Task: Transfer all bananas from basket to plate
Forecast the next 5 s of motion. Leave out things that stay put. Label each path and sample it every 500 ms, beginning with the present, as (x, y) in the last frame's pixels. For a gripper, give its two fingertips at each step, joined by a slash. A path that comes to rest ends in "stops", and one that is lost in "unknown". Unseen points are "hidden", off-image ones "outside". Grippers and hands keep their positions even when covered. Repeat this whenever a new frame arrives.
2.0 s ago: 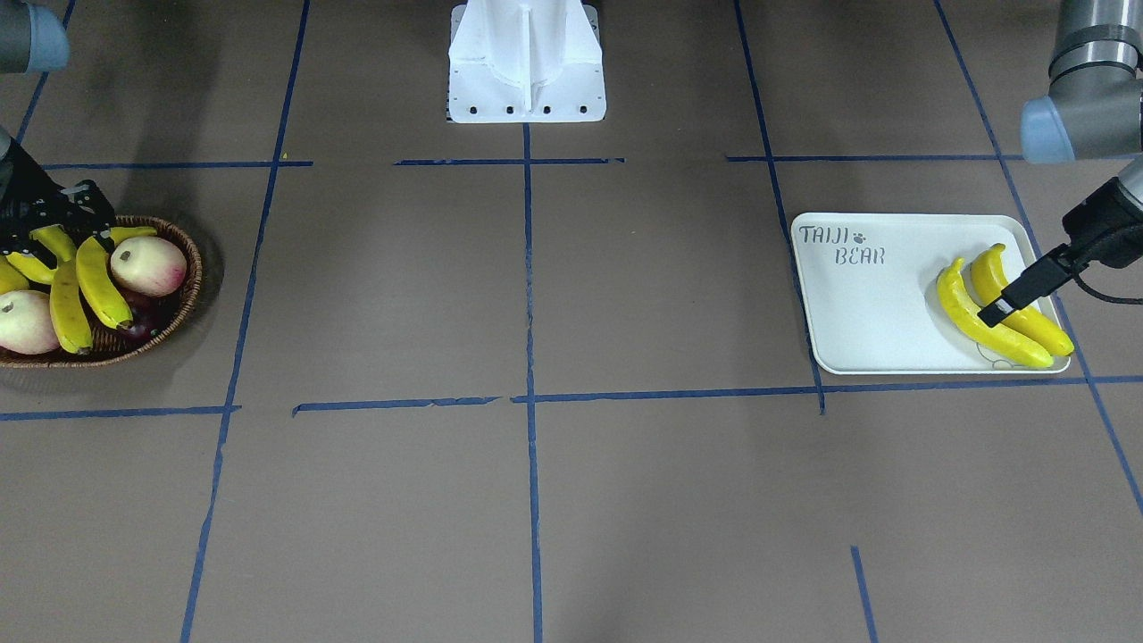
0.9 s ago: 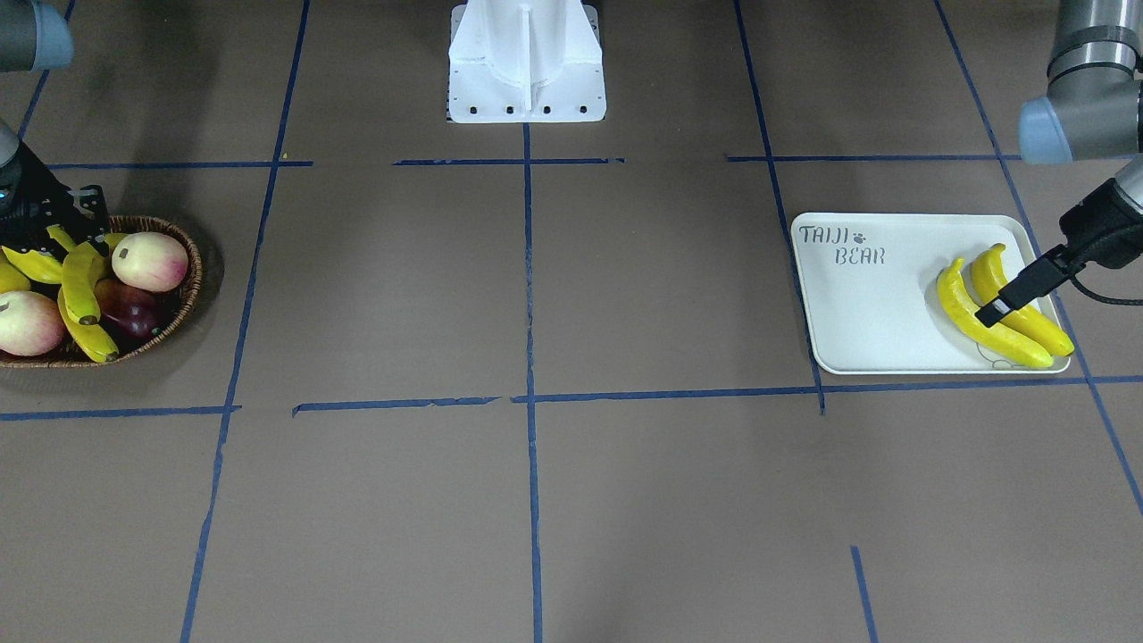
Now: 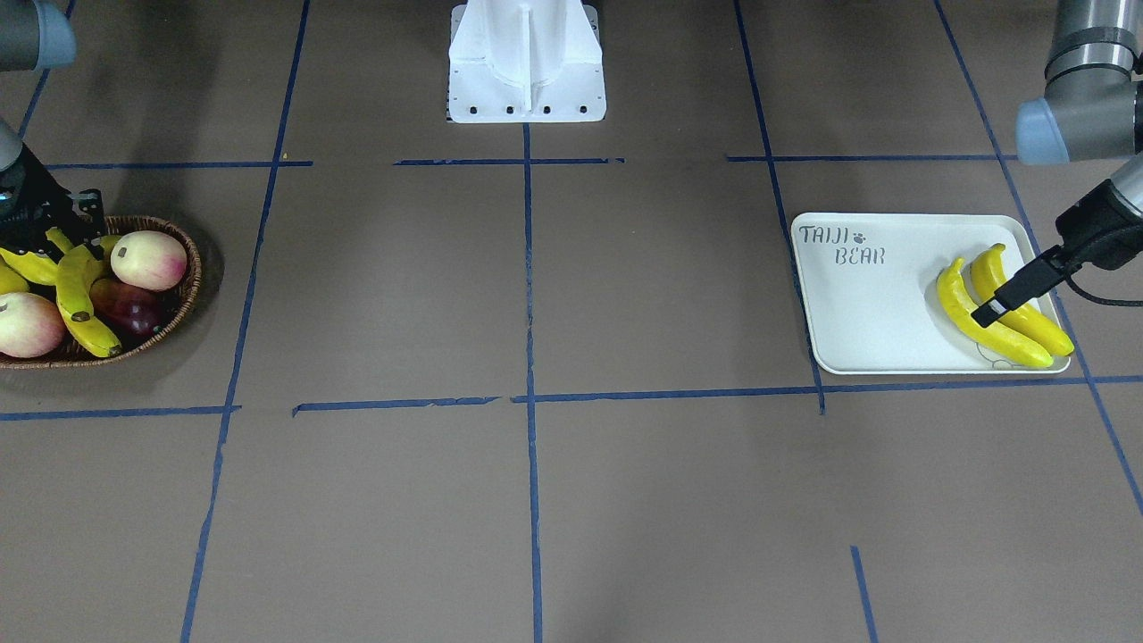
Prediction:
long yellow banana: (75, 277) (75, 279) (76, 280) (79, 279) (74, 267) (71, 255) (107, 261) (135, 258) (159, 253) (213, 255) (299, 265)
robot's left gripper: (1007, 304)/(977, 322) (1004, 304)/(975, 322) (1002, 304)/(972, 322) (1002, 304)/(972, 322) (1001, 304)/(971, 322) (1000, 304)/(970, 322) (996, 305)/(966, 322) (992, 306)/(962, 324) (990, 305)/(960, 322) (984, 308)/(954, 325) (949, 315)/(923, 336)
robot's right gripper: (101, 256)/(70, 264) (103, 260)/(67, 268) (103, 263)/(70, 271) (102, 259)/(71, 267) (96, 248)/(64, 256) (78, 222)/(44, 230) (109, 232)/(77, 240) (137, 232)/(108, 242) (156, 224)/(129, 235) (196, 220)/(168, 232) (280, 235)/(253, 247)

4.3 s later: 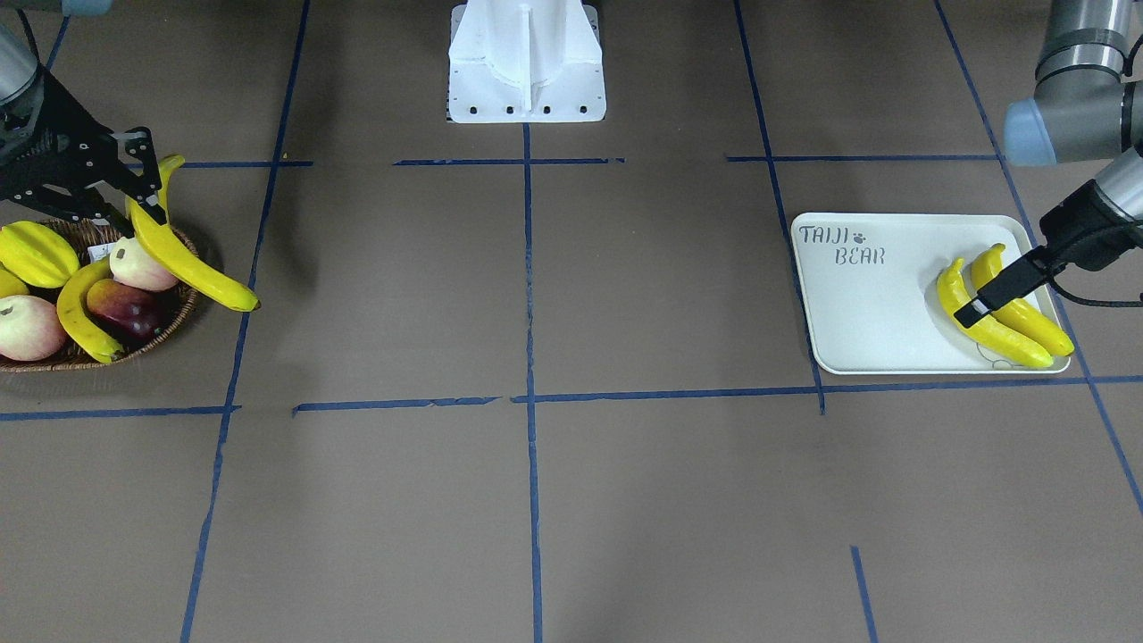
long yellow banana: (171, 250) (257, 260) (343, 271) (429, 281) (495, 273) (532, 265) (540, 259) (549, 254) (561, 257) (572, 261) (700, 277)
robot's left gripper: (989, 306)/(959, 322) (970, 312)/(942, 331) (904, 315)/(881, 341) (777, 297)/(752, 329) (646, 273)/(613, 310) (595, 269)/(560, 307) (585, 273)/(551, 312) (575, 275)/(545, 311) (569, 293)/(556, 311) (589, 299)/(576, 318) (727, 340)/(723, 360)
robot's right gripper: (173, 220)/(146, 232) (230, 226)/(203, 239) (334, 245)/(307, 256) (423, 253)/(395, 263) (504, 241)/(476, 252) (532, 228)/(505, 238) (541, 219)/(513, 230) (542, 217)/(516, 228) (556, 204)/(498, 229) (547, 178)/(468, 216) (449, 233)/(372, 261)

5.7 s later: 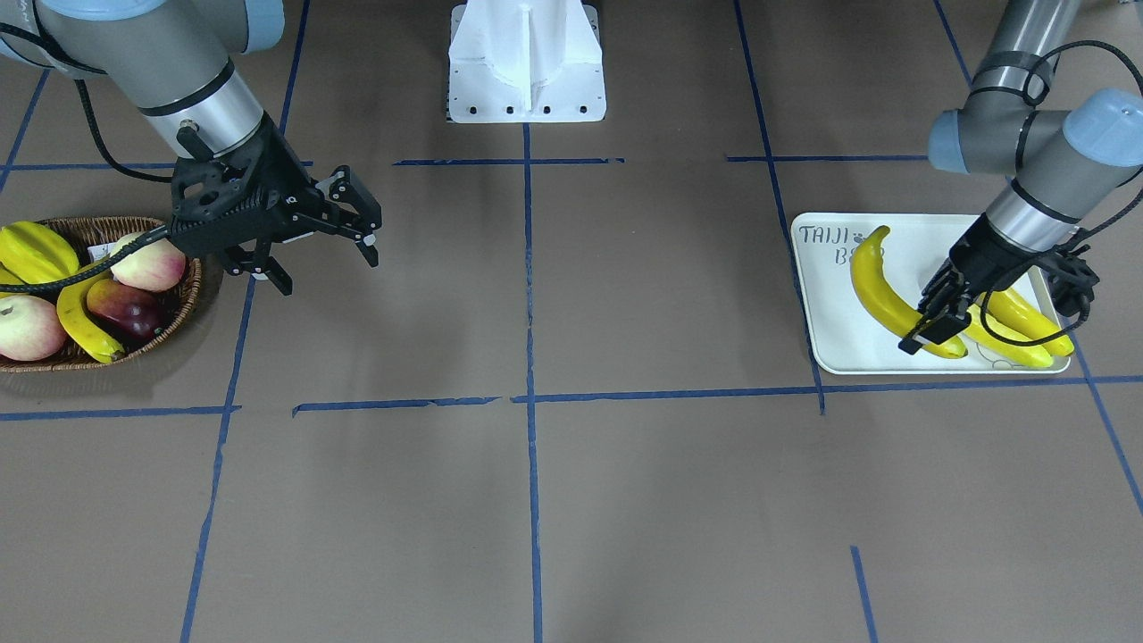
long yellow banana: (886, 300) (903, 304) (919, 307) (929, 309) stops
robot's left gripper: (904, 335)/(902, 351) (942, 330)/(936, 344) (979, 305)/(966, 333) (999, 311)/(992, 339) stops
robot's right gripper: (374, 264)/(296, 290) (374, 262)/(296, 288) (362, 266)/(284, 290) (255, 256)/(178, 278) (149, 295)/(68, 335) (121, 340)/(51, 386) (116, 339)/(55, 378) (130, 335)/(73, 370) (119, 338)/(70, 367) (114, 339)/(71, 365) (113, 343)/(90, 358)

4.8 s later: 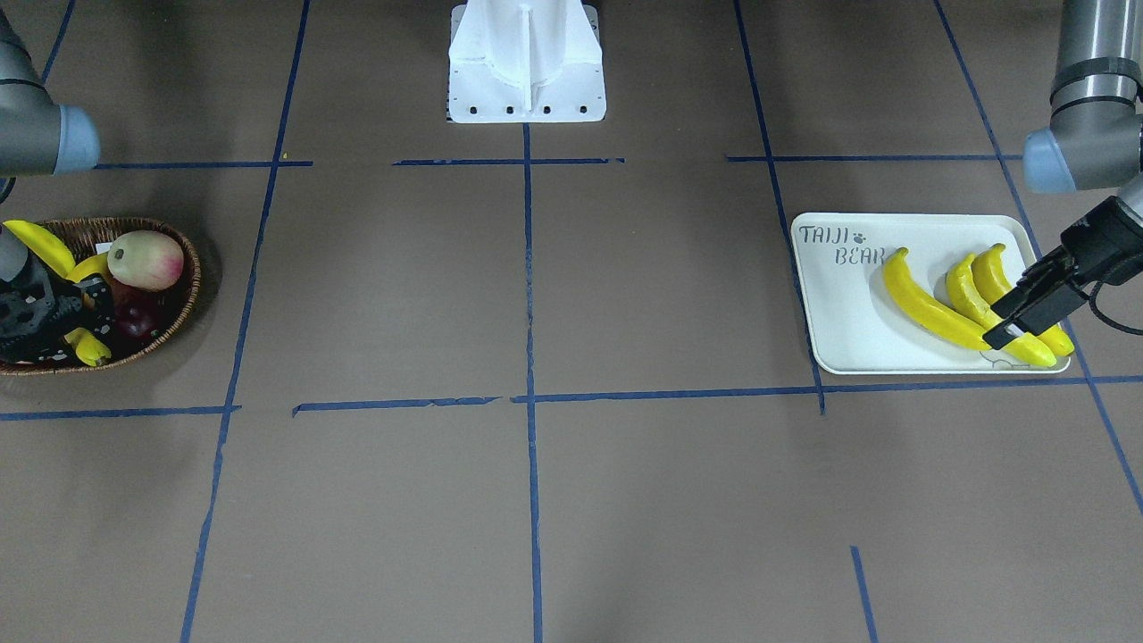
curved yellow banana: (73, 311) (72, 278) (72, 246) (167, 243) (299, 251) (430, 258) (515, 246) (593, 231) (625, 223) stops
robot's left gripper: (995, 316)/(988, 344) (994, 316)/(987, 344) (994, 316)/(986, 344) (990, 318)/(981, 345) (972, 315)/(960, 334) (863, 283)/(836, 281) (711, 240)/(668, 218) (696, 234)/(651, 210) (693, 219)/(648, 184) (667, 204)/(625, 167) (649, 197)/(615, 169)
robot's right gripper: (112, 342)/(81, 361) (111, 339)/(87, 354) (98, 293)/(72, 308) (169, 302)/(141, 316) (304, 309)/(277, 319) (434, 314)/(410, 323) (552, 296)/(528, 305) (626, 279)/(600, 287) (633, 277)/(607, 284) stops

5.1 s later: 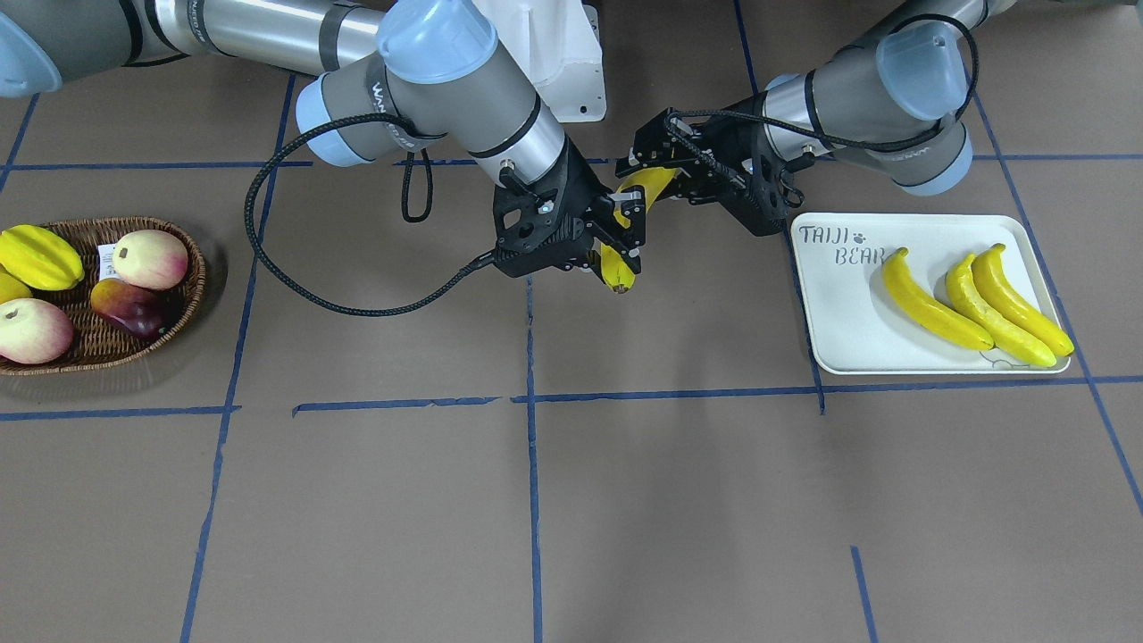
curved yellow banana: (627, 221) (628, 227) (630, 232) (653, 249) (685, 269) (716, 289) (768, 298) (832, 302) (896, 305) (901, 318) (889, 335)
robot's left gripper: (643, 195)/(616, 173) (639, 195)/(619, 178) (642, 197)/(622, 182) (645, 199)/(627, 185) (655, 203)/(637, 189) (690, 234)/(674, 229) (747, 282)/(742, 290) (795, 302)/(804, 315) (861, 298)/(878, 310) (895, 322)/(915, 332) (844, 306)/(861, 316)
robot's right gripper: (638, 269)/(612, 278) (638, 267)/(612, 275) (641, 263)/(611, 274) (658, 247)/(588, 276) (642, 254)/(570, 283) (544, 311)/(475, 333) (420, 357)/(352, 379) (360, 358)/(292, 379) (365, 346)/(299, 368) stops

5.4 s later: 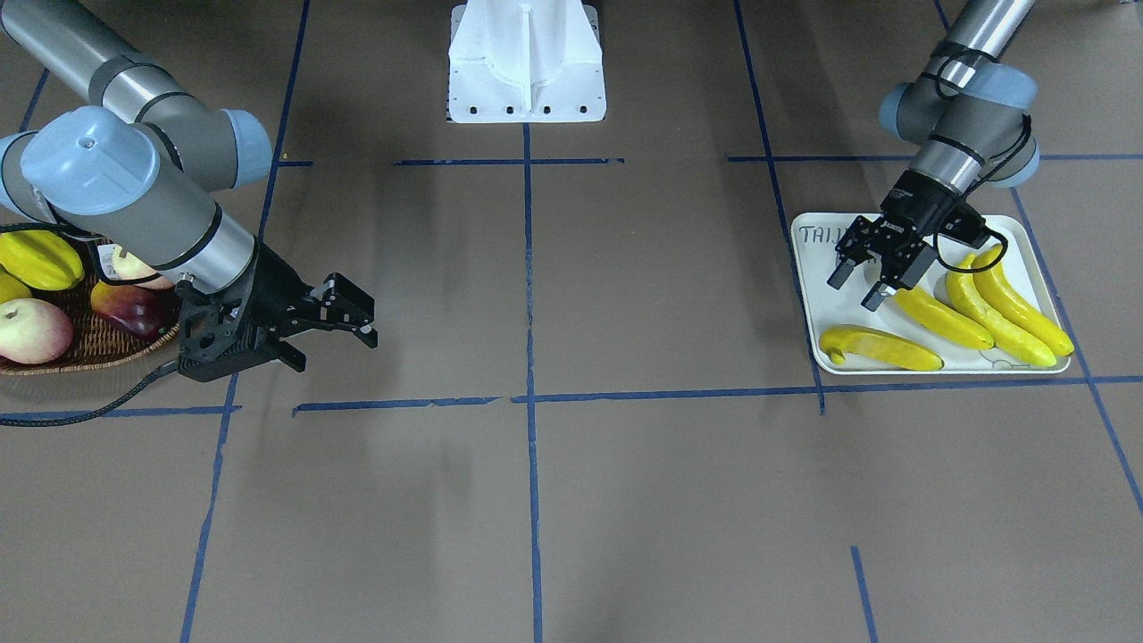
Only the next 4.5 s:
robot's left gripper: (833, 294)/(859, 310) (847, 275)/(875, 296) (905, 274)/(918, 292) (966, 286)/(951, 288) (1010, 301)/(969, 295) (1090, 303)/(1032, 294) outside/(1081, 276) outside/(1130, 245) outside outside
robot's right gripper: (374, 343)/(309, 365) (372, 345)/(306, 367) (316, 358)/(248, 380) (263, 367)/(192, 391) (245, 371)/(173, 395) (227, 374)/(152, 399) (208, 376)/(133, 401) (93, 370)/(10, 401) outside outside

